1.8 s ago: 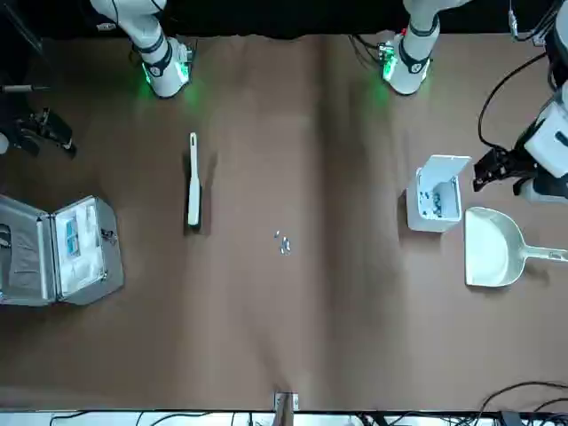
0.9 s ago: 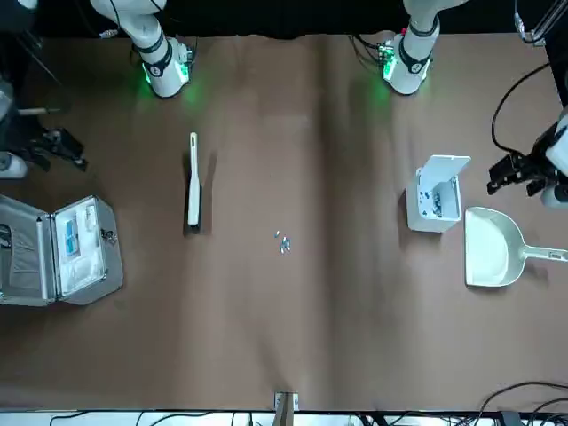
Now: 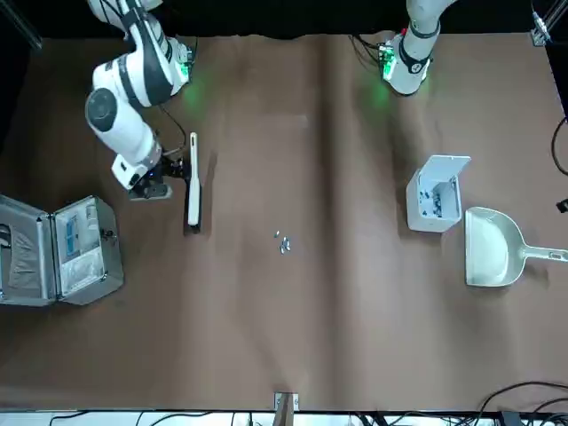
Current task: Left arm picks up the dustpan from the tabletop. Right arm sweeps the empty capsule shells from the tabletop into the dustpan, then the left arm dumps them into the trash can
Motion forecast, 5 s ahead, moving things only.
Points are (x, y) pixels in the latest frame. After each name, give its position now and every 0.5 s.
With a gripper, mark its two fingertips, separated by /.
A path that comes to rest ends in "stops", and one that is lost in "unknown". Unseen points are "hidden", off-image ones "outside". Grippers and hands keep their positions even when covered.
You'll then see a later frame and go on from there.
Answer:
left gripper: (192, 178)/(189, 164) (196, 161)/(192, 148) (200, 161)/(191, 151) (203, 161)/(190, 154) (207, 162)/(189, 158) (205, 163)/(189, 159) (204, 162)/(189, 159) stops
right gripper: (560, 210)/(566, 208) outside outside outside (563, 234)/(564, 270) (561, 237)/(562, 273) (560, 237)/(560, 273) (556, 238)/(554, 272) (553, 235)/(552, 268) (552, 235)/(551, 264) (551, 239)/(549, 264)

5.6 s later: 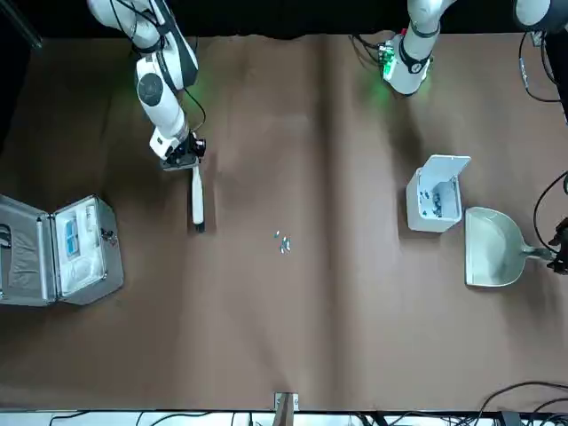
white hand brush: (196, 185) (196, 188) (196, 190) (196, 197) (196, 201) (205, 209) (221, 224) (233, 236) (240, 238) (245, 241) (250, 247)
pale green dustpan: (500, 248) (500, 243) (500, 238) (500, 238) (506, 238) (491, 240) (446, 243) (407, 243) (372, 241) (345, 240) (330, 239)
left gripper: (199, 160)/(192, 160) (199, 162)/(192, 162) (200, 165)/(192, 165) (200, 171)/(192, 171) (201, 173)/(193, 173) (211, 180)/(202, 179) (228, 195)/(220, 194) (240, 207)/(232, 205) (246, 210)/(238, 209) (250, 213)/(242, 212) (255, 220)/(247, 219)
right gripper: (549, 244)/(548, 264) (546, 244)/(545, 261) (544, 244)/(542, 257) (546, 247)/(543, 258) (558, 248)/(554, 260) (545, 250)/(541, 263) (499, 253)/(496, 265) (459, 252)/(455, 263) (419, 248)/(417, 259) (385, 244)/(383, 255) (368, 241)/(365, 252)

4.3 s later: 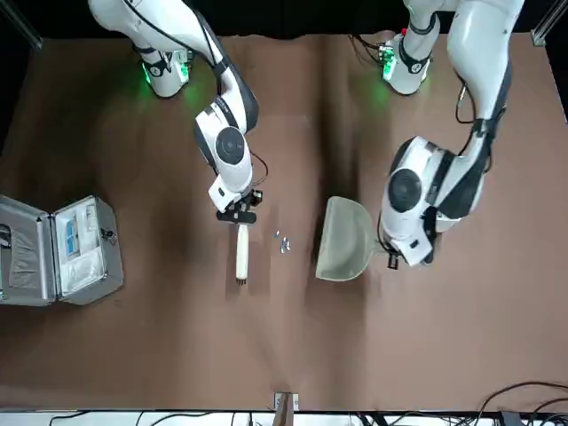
white hand brush: (243, 238) (248, 246) (253, 242) (257, 235) (261, 229) (266, 226) (271, 230) (277, 230) (283, 227) (289, 225) (292, 223)
pale green dustpan: (351, 241) (334, 239) (328, 240) (325, 241) stops
blue and white capsule shells: (284, 243) (284, 243) (284, 243) (284, 243) (284, 243) (284, 243) (284, 243) (286, 244) (289, 245) (295, 243) (300, 243)
left gripper: (248, 209)/(240, 209) (254, 219)/(246, 218) (258, 217)/(250, 216) (263, 211)/(255, 210) (268, 206)/(260, 205) (273, 204)/(265, 202) (278, 208)/(270, 206) (284, 209)/(276, 206) (289, 206)/(281, 203) (295, 204)/(287, 201) (298, 203)/(290, 201)
right gripper: (391, 245)/(390, 256) (372, 242)/(370, 253) (365, 241)/(362, 252) (360, 241)/(358, 251) (357, 241)/(355, 251) stops

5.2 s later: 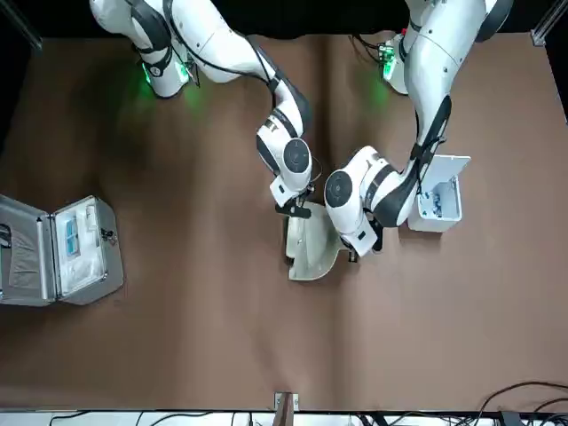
white hand brush: (293, 223) (296, 221) (298, 220) (301, 220) (304, 221) (306, 223) (304, 228) (306, 224) (307, 222) (284, 229) (255, 225)
left gripper: (298, 202)/(290, 201) (301, 200)/(293, 198) (304, 199)/(296, 197) (307, 199)/(299, 197) (311, 199)/(303, 197) (313, 201)/(305, 199) (312, 205)/(304, 203) (315, 201)/(307, 199) (315, 197)/(307, 195) (293, 202)/(285, 200) (264, 197)/(256, 195)

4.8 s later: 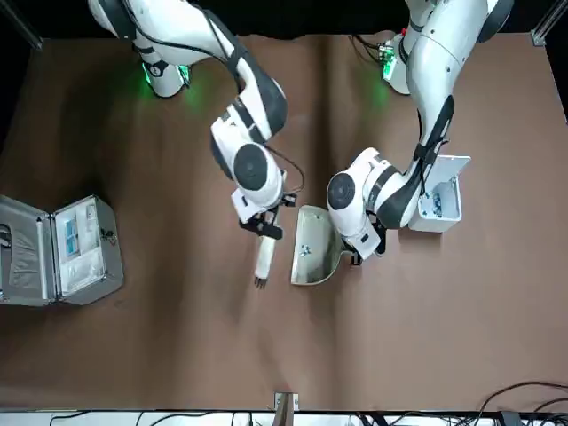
white hand brush: (271, 233) (232, 213) (193, 193) (187, 177) (187, 163) (194, 160) (196, 162) (197, 164) stops
pale green dustpan: (322, 246) (321, 244) (320, 242) (324, 251) (339, 242) (374, 231) (410, 217) (434, 200) (459, 192) (476, 188) (480, 196)
blue and white capsule shells: (305, 250) (304, 248) (302, 245) (309, 252) (330, 244) (378, 244) (410, 233) (429, 220) (452, 214) (471, 210) (479, 217)
left gripper: (280, 205)/(272, 203) (240, 185)/(231, 184) (199, 164)/(190, 164) (191, 150)/(182, 150) (192, 137)/(183, 137) (197, 134)/(189, 134) (200, 137)/(192, 137) (201, 139)/(193, 139) (203, 139)/(195, 139) stops
right gripper: (357, 244)/(355, 255) (358, 246)/(356, 256) (359, 247)/(357, 258) (369, 257)/(367, 268) (385, 255)/(382, 268) (418, 249)/(413, 264) (450, 240)/(444, 256) (467, 230)/(460, 247) (490, 224)/(483, 241) (514, 220)/(506, 236) (525, 224)/(517, 240)

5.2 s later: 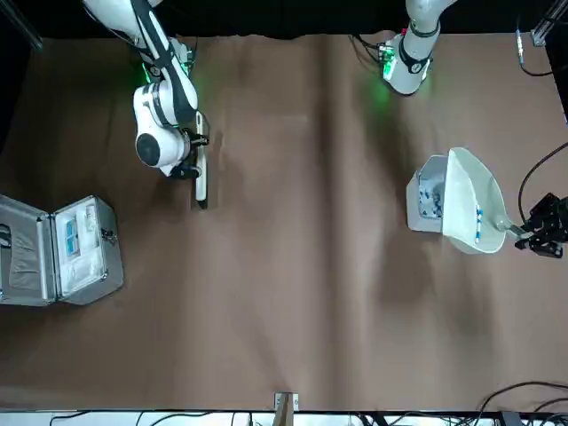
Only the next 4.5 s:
pale green dustpan: (478, 203) (489, 227) (488, 231) (487, 224) (483, 219) (484, 220) (484, 220) (483, 214) (477, 207) (475, 205)
blue and white capsule shells: (478, 223) (492, 247) (492, 250) (492, 239) (489, 229) (485, 219) (482, 209) (477, 200) (469, 194) (449, 191)
left gripper: (208, 142)/(193, 139) (211, 140)/(193, 137) (200, 152)/(186, 146) (174, 172)/(171, 164) (146, 191)/(140, 181) (113, 189)/(93, 179) (81, 187)/(46, 178) (68, 178)/(28, 176) (72, 165)/(33, 169) (78, 158)/(38, 164)
right gripper: (525, 229)/(517, 245) (541, 246)/(534, 262) (542, 245)/(536, 261) (545, 236)/(540, 252) (544, 230)/(537, 246) (547, 228)/(541, 244) (550, 226)/(545, 242) (544, 215)/(542, 230) (535, 205)/(534, 220) (532, 201)/(531, 216)

